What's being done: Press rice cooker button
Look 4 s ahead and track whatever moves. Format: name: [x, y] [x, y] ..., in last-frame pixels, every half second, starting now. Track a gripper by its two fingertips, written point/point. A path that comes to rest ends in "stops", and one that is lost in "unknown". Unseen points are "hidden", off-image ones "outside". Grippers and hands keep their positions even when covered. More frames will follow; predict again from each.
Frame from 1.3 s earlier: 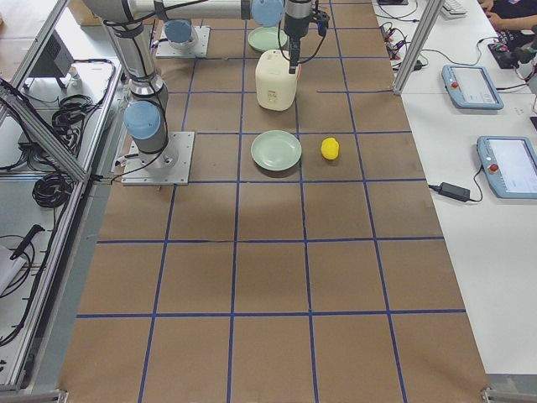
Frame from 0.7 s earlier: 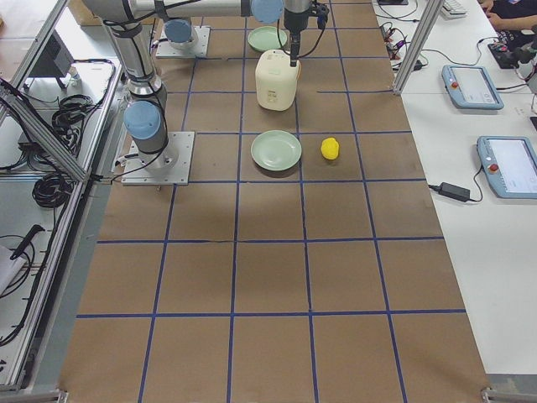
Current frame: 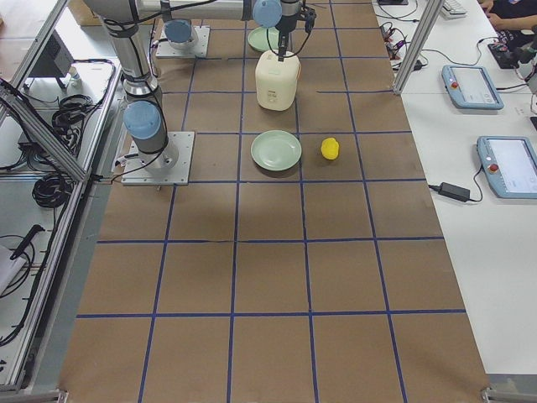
cream rice cooker lid: [277, 64] [277, 64] [277, 64] [277, 64] [277, 64] [277, 64] [278, 57] [279, 46] [281, 34]
robot gripper: [280, 61]/[283, 61] [276, 64]/[279, 64] [272, 67]/[275, 67] [270, 69]/[272, 69] [269, 71]/[272, 71] [270, 72]/[272, 72] [277, 71]/[280, 71] [290, 67]/[292, 67] [302, 63]/[305, 63]

